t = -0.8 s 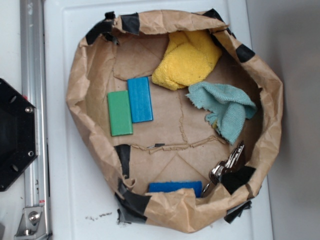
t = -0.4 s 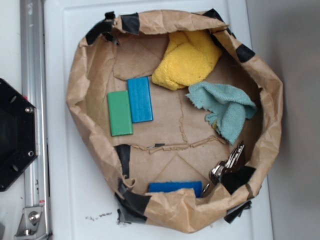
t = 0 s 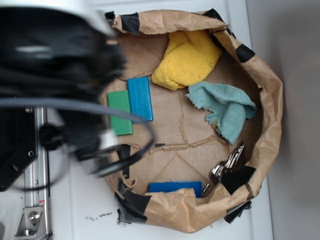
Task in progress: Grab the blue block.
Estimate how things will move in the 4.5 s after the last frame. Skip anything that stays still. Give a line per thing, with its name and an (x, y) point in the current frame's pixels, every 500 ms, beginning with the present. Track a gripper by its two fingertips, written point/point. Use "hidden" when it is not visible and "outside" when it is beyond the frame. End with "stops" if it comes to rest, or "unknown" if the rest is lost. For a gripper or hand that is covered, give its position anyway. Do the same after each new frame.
blue wooden block: (140, 100) (140, 100) hidden hidden hidden hidden (140, 101) (149, 103) (157, 106) (161, 106)
green wooden block: (120, 113) (120, 113) hidden hidden hidden hidden (115, 116) (118, 118) (121, 120) (122, 121)
yellow cloth: (187, 59) (187, 59) (187, 59) (187, 59) (188, 59) (189, 60) (191, 59) (193, 58) (194, 57) (195, 56)
black robot gripper: (95, 148)/(75, 70) (171, 125)/(142, 53) (165, 131)/(136, 64) (154, 136)/(126, 71) (155, 128)/(128, 67) (156, 117)/(130, 62) (160, 112)/(135, 61) (169, 113)/(144, 64) (178, 114)/(153, 68) (180, 122)/(156, 77)

